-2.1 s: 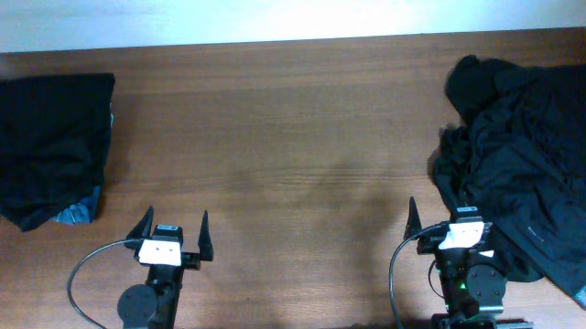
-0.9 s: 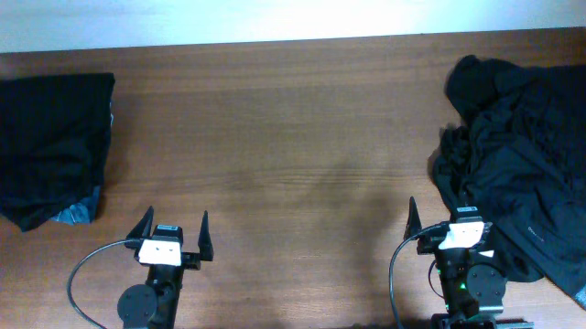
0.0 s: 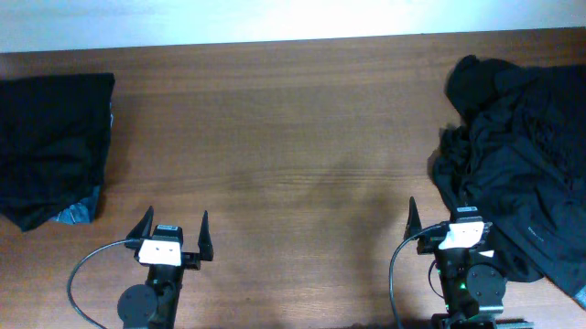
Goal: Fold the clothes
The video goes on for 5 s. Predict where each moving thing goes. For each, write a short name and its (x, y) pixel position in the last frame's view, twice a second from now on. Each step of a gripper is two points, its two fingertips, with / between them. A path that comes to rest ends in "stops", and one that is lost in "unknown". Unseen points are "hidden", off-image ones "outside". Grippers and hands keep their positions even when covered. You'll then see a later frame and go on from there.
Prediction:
black leggings with red-trimmed waistband: (529, 181) (529, 181) (529, 181) (529, 181) (532, 183) (538, 187) (437, 192) (321, 197) (282, 199) (282, 199) (279, 174)
robot's left gripper: (153, 209)/(203, 212) (154, 209)/(203, 211) (145, 189)/(197, 190) (148, 167)/(198, 166) (147, 165)/(197, 163) (147, 165)/(197, 163) (148, 165)/(197, 163) (148, 165)/(197, 163) (147, 159)/(197, 157) (156, 159)/(203, 158) (160, 168)/(205, 166)
robot's right gripper: (413, 198)/(462, 194) (416, 199)/(464, 197) (422, 184)/(472, 184) (489, 184)/(534, 212) (543, 203)/(572, 243) (545, 207)/(545, 207) (407, 90)/(408, 90) (379, 104)/(385, 101) (386, 123)/(411, 114) (328, 160)/(347, 152) (333, 135)/(333, 135)

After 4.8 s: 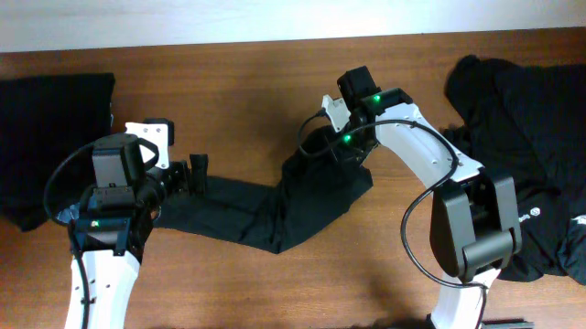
black leggings with red-trimmed waistband: (282, 199) (275, 144) (295, 203) (299, 215) (300, 214) (291, 142) (278, 166) (276, 185) (277, 183) (278, 181) (270, 169)
robot's left gripper: (157, 160)/(204, 158) (162, 170)/(207, 168) (161, 165)/(206, 163) (200, 164)/(240, 170) (251, 201)/(271, 197) (274, 87)/(274, 87) (194, 154)/(244, 159) (235, 161)/(280, 161) (262, 183)/(303, 176) (270, 181)/(284, 178) (259, 176)/(259, 176)
robot's right gripper: (332, 154)/(334, 154) (331, 57)/(332, 56) (317, 111)/(331, 86) (383, 89)/(419, 69) (387, 88)/(424, 70) (387, 88)/(423, 69) (387, 88)/(423, 69) (399, 83)/(438, 67) (423, 77)/(465, 64) stops

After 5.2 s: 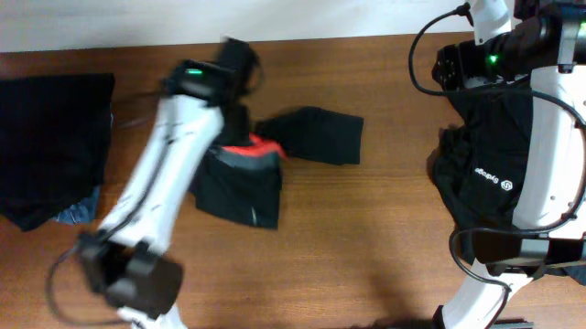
black leggings with red-trimmed waistband: (266, 164) (229, 155) (229, 155) (228, 156) (231, 157) (274, 157) (299, 156) (299, 156) (299, 156) (296, 155) (281, 148)
robot's left gripper: (219, 140)/(219, 140) (128, 130)/(128, 130) (128, 130)/(128, 130) (128, 130)/(128, 130) (128, 130)/(128, 130) (128, 129)/(131, 127) (133, 139)/(170, 123) (188, 122)/(227, 126) (207, 108)/(240, 126) (237, 137)/(242, 140) (183, 96)/(184, 96)
robot's right gripper: (432, 75)/(474, 66) (359, 123)/(390, 117) (318, 150)/(348, 143) (313, 156)/(344, 149) (320, 161)/(321, 161) (390, 134)/(390, 134) (445, 116)/(445, 116) stops

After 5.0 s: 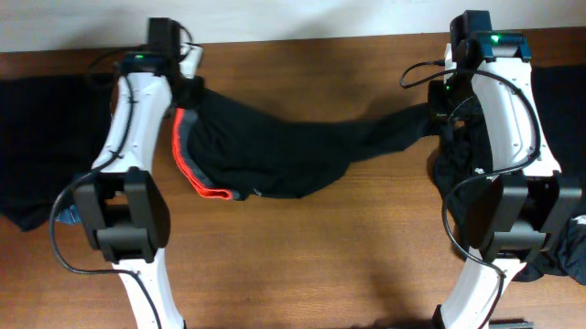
black leggings with red-trimmed waistband: (282, 148) (273, 145) (274, 145) (277, 135) (274, 124) (277, 127) (276, 129) (271, 135) (270, 143) stops
robot's left gripper: (187, 96)/(188, 96) (172, 102)/(172, 102) (172, 102)/(172, 102) (172, 103)/(172, 102) (134, 74)/(157, 64) (160, 152)/(183, 143) (184, 183)/(203, 174) (152, 206)/(152, 206) (140, 206)/(141, 206) stops
robot's right gripper: (445, 117)/(445, 117) (441, 110)/(442, 110) (437, 116)/(443, 116) (440, 112)/(440, 112) (431, 66)/(473, 74) (429, 115)/(472, 119) (429, 116)/(472, 120) (429, 119)/(471, 122) (419, 146)/(450, 148) (456, 137)/(457, 137) (455, 155)/(456, 155)

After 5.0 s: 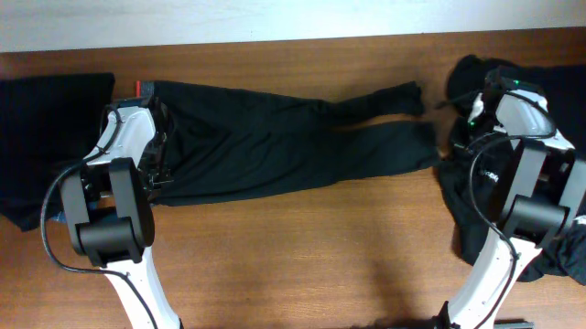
black leggings with red-trimmed waistband: (270, 143) (270, 143) (270, 143) (270, 143) (273, 148) (276, 163) (273, 168) (276, 166) (281, 161) stops
heap of dark clothes: (521, 167) (535, 173) (538, 177) stops
robot's left gripper: (142, 203)/(143, 203) (143, 204)/(144, 204) (143, 204)/(144, 204) (143, 203)/(144, 203) (142, 207)/(143, 207) (139, 225)/(140, 225) (116, 219)/(156, 215) (131, 197)/(164, 190) (143, 197)/(170, 193) (131, 203)/(138, 203) (167, 179)/(174, 177)
robot's right gripper: (462, 157)/(462, 157) (533, 180)/(533, 180) (446, 140)/(462, 145) (423, 153)/(446, 156) (446, 178)/(446, 178) (470, 188)/(470, 188) (464, 185)/(478, 189) (457, 153)/(473, 159) (430, 115)/(453, 119) stops

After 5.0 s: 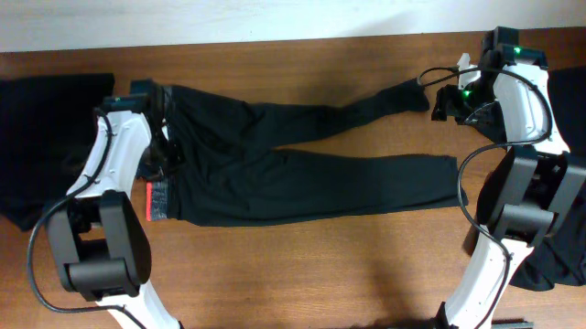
robot's left gripper: (167, 179)/(174, 177) (160, 226)/(167, 224) (156, 225)/(156, 225) (156, 181)/(156, 181) (164, 221)/(164, 221) (154, 194)/(154, 194) (152, 122)/(157, 120) (168, 135)/(172, 133) stops
robot's right gripper: (432, 118)/(456, 121) (432, 120)/(456, 124) (432, 120)/(456, 124) (432, 120)/(456, 124) (432, 121)/(456, 125) (431, 120)/(457, 124) (426, 92)/(453, 94) (412, 98)/(424, 98) (426, 102)/(426, 102) (438, 85)/(438, 85) (470, 80)/(493, 91)

